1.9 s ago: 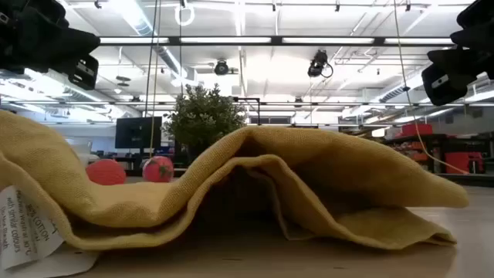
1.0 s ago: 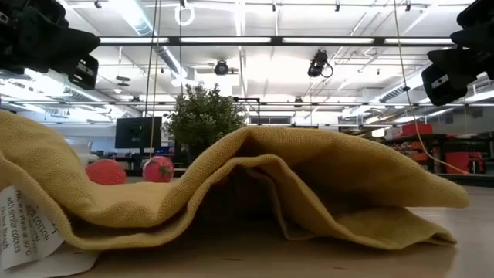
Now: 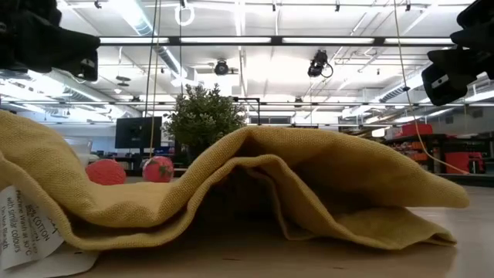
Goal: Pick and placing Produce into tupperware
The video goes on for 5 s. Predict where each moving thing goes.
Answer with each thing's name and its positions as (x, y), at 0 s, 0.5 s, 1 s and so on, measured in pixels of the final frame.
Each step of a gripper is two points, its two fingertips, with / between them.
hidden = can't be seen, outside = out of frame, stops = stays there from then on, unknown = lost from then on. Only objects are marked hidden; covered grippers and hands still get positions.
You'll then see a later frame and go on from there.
robot's left gripper: (98, 41)/(94, 39) (97, 36)/(94, 36) (102, 7)/(99, 4) outside outside (187, 78)/(180, 80) (157, 140)/(134, 145) (164, 170)/(138, 177) (158, 164)/(133, 172) (169, 115)/(160, 111) (156, 143)/(144, 144)

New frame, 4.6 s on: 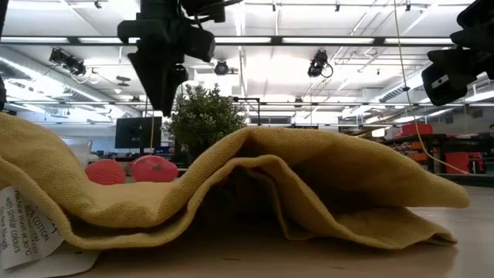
pink plush produce toy: (153, 169) (152, 169) (152, 169) (152, 169) (152, 169) (152, 169) (152, 169) (149, 170) (139, 161) (112, 122) (46, 93)
robot's left gripper: (167, 116)/(159, 110) (157, 145)/(145, 147) (163, 147)/(149, 149) (168, 147)/(155, 148) (165, 148)/(154, 147) (163, 152)/(155, 152) (158, 171)/(149, 175) (156, 172)/(146, 176) (133, 168)/(122, 172) (112, 116)/(103, 116) (23, 94)/(2, 87)
robot's right gripper: (452, 39)/(430, 56) (452, 39)/(430, 56) (452, 39)/(430, 56) (443, 32)/(422, 47) (444, 34)/(423, 48) (444, 34)/(423, 48) (444, 34)/(423, 48) (444, 37)/(423, 50) (445, 41)/(423, 51) stops

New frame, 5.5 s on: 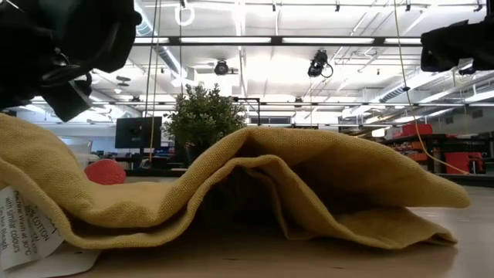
red toy strawberry: (105, 173) (105, 173) (105, 173) (105, 173) (105, 173) (105, 173) (105, 173) (93, 172) (98, 173) (101, 173) (107, 173)
clear plastic tupperware: (51, 161) (51, 161) (51, 161) (51, 161) (51, 161) (51, 161) (51, 161) (46, 161) (39, 161) (35, 161) (31, 161)
robot's left gripper: outside outside outside (169, 34)/outside (158, 129)/(145, 134) (127, 146)/(106, 150) (129, 147)/(109, 151) (115, 158)/(93, 166) (108, 154)/(85, 162) (120, 165)/(95, 174) (118, 163)/(96, 171)
robot's right gripper: (443, 34)/(422, 38) (443, 33)/(422, 38) (443, 34)/(422, 38) (444, 37)/(423, 43) (444, 41)/(423, 46) (446, 52)/(424, 56) stops

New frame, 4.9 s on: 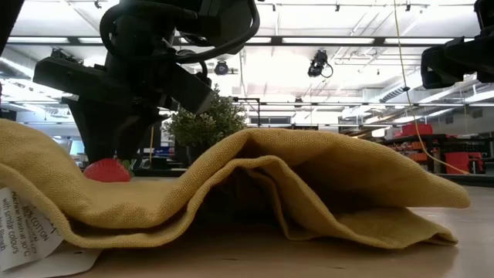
red toy strawberry: (107, 173) (107, 173) (107, 173) (107, 173) (107, 173) (107, 173) (107, 173) (105, 172) (119, 157) (144, 135) hidden
robot's left gripper: (123, 166)/(101, 174) (96, 156)/(81, 162) (94, 154)/(81, 159) (154, 132)/(166, 132) (131, 128)/(161, 132) (122, 145)/(154, 154) (121, 165)/(151, 176) (120, 170)/(132, 175) (137, 166)/(137, 166) (168, 100)/(168, 100) (64, 85)/(64, 85)

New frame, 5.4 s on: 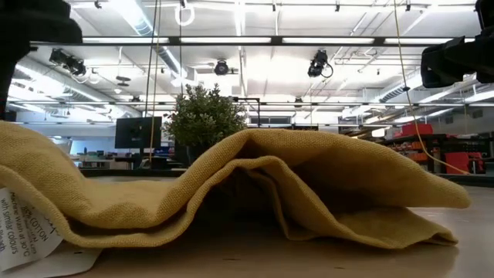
robot's left gripper: outside (17, 87)/(38, 94) (156, 35)/(170, 34) (176, 47)/(189, 46) (207, 46)/(223, 38) (240, 28)/(254, 16) (248, 22)/(263, 7) stops
robot's right gripper: (446, 55)/(424, 60) (446, 44)/(424, 51) outside outside/(406, 0) (403, 14)/(393, 28) (403, 14)/(393, 28) (403, 16)/(392, 26) outside/(398, 10) stops

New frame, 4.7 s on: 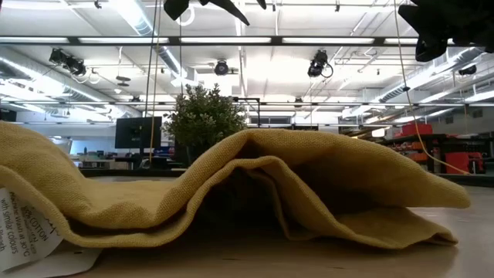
robot's left gripper: (248, 22)/(264, 7) (249, 21)/(263, 8) (248, 22)/(264, 7) (249, 22)/(263, 7) (249, 22)/(263, 7) (248, 22)/(264, 7) (249, 21)/(263, 7) (249, 22)/(263, 7) (258, 23)/(271, 8) (257, 37)/(268, 26) (261, 39)/(270, 28)
robot's right gripper: outside/(398, 9) outside/(398, 10) outside/(394, 0) (429, 78)/(422, 83) (426, 104)/(424, 106) (427, 104)/(424, 106) (426, 104)/(424, 106) (446, 113)/(441, 114) (462, 108)/(457, 109) (462, 100)/(455, 106) (449, 122)/(436, 124)

